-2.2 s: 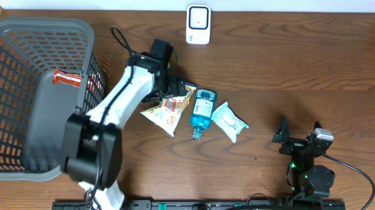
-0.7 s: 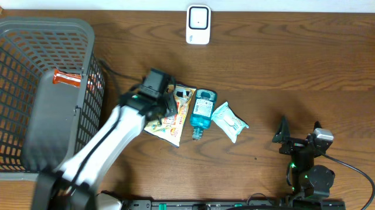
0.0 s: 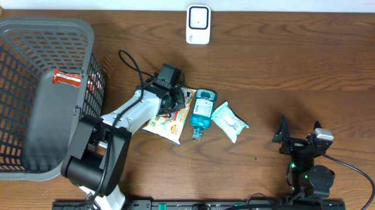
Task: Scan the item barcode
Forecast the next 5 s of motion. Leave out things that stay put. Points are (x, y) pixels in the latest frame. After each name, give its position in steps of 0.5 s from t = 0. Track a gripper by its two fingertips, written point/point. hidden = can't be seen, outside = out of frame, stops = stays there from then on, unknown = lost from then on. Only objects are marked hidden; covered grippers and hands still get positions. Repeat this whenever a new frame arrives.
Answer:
red snack bar: (74, 80) (74, 80) (74, 80) (74, 80) (74, 80) hidden hidden hidden (68, 101) stops
robot's left gripper: (175, 105)/(176, 104) (171, 84)/(183, 83) (52, 52)/(87, 34) (31, 86)/(48, 58) (56, 97)/(69, 72) (66, 102)/(79, 79) (81, 85)/(82, 84) (72, 86)/(73, 86) (50, 52)/(51, 51) (20, 93)/(46, 69) (25, 112)/(50, 94)

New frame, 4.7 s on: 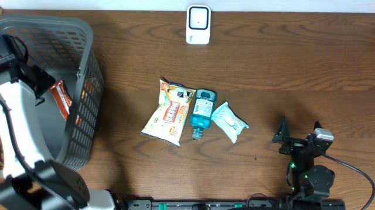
red snack bar: (66, 103) (66, 104) (69, 103) (70, 103) (70, 104) (70, 105) (44, 97) (139, 73) (227, 64) (235, 77) (242, 88)
robot's left gripper: (15, 106)/(40, 84) (36, 116)/(59, 100) (50, 113)/(70, 99) (41, 111)/(62, 92) (57, 114)/(79, 96) (72, 108)/(73, 107) (33, 89)/(34, 88) (125, 46)/(126, 46) (228, 63)/(229, 63) (239, 85)/(248, 83) (219, 66)/(239, 68)

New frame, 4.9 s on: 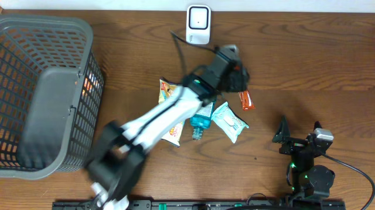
small orange packet: (87, 86) (87, 86) (87, 86) (87, 86) (87, 86) hidden hidden hidden hidden (74, 58) (174, 66)
robot's left gripper: (228, 73)/(246, 74) (92, 42)/(129, 35) (17, 89)/(43, 62) (52, 100)/(73, 81) (56, 97)/(76, 81) (73, 91)/(87, 81) (76, 89)/(85, 83) (84, 87)/(85, 86) (52, 74)/(53, 74) (59, 62)/(60, 61) (171, 66)/(172, 66)

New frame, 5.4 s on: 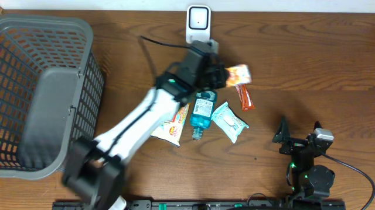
small orange packet: (237, 76) (248, 92) (259, 107) (259, 107) (259, 107) (259, 107) (259, 107) (259, 107) (259, 107) (259, 107) hidden
robot's left gripper: (228, 73)/(229, 73) (247, 100)/(251, 99) (226, 95)/(245, 92) (154, 33)/(190, 35) outside/(125, 5) outside/(69, 67) (3, 164)/(74, 166) outside outside outside/(49, 189) (44, 138)/(87, 138)
robot's right gripper: (283, 116)/(314, 121) (283, 116)/(314, 121) (283, 116)/(314, 121) (283, 116)/(314, 121) (283, 116)/(314, 121) (283, 116)/(314, 121) (282, 116)/(313, 121) (252, 130)/(265, 126) (245, 138)/(257, 130) (259, 112)/(285, 114) (248, 99)/(277, 98)

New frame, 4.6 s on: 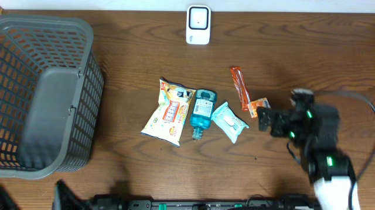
small orange packet: (259, 107) hidden hidden hidden hidden (251, 107) (238, 110) (225, 114) (222, 115) (225, 105) (229, 95)
robot's left gripper: outside/(58, 178) (56, 131)/(94, 130) (82, 122)/(113, 121) (86, 123)/(116, 122) (87, 125)/(117, 123) (93, 132)/(121, 128) (97, 132)/(124, 128) (111, 123)/(140, 128) (121, 130)/(148, 137) stops
robot's right gripper: (258, 108)/(285, 110) (248, 100)/(278, 98) (249, 105)/(267, 103) (252, 107)/(262, 105) (255, 109)/(255, 109) (248, 97)/(249, 97) (238, 105)/(238, 105) (223, 108)/(224, 108) (219, 109)/(219, 109) stops

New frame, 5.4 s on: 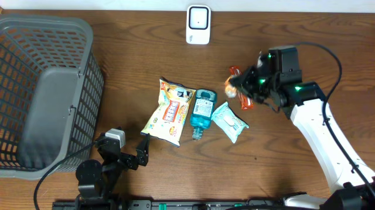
small orange packet: (231, 87) (213, 47) (204, 21) (202, 12) (249, 5) hidden (374, 103) (374, 102) stops
robot's right gripper: (231, 81)/(231, 81) (208, 41)/(209, 41) (199, 15)/(199, 15) (198, 8)/(199, 8) (236, 10)/(237, 10) (356, 36)/(356, 36) outside (366, 51)/outside (276, 44)/(283, 46) (238, 66)/(238, 66) (241, 76)/(241, 76)

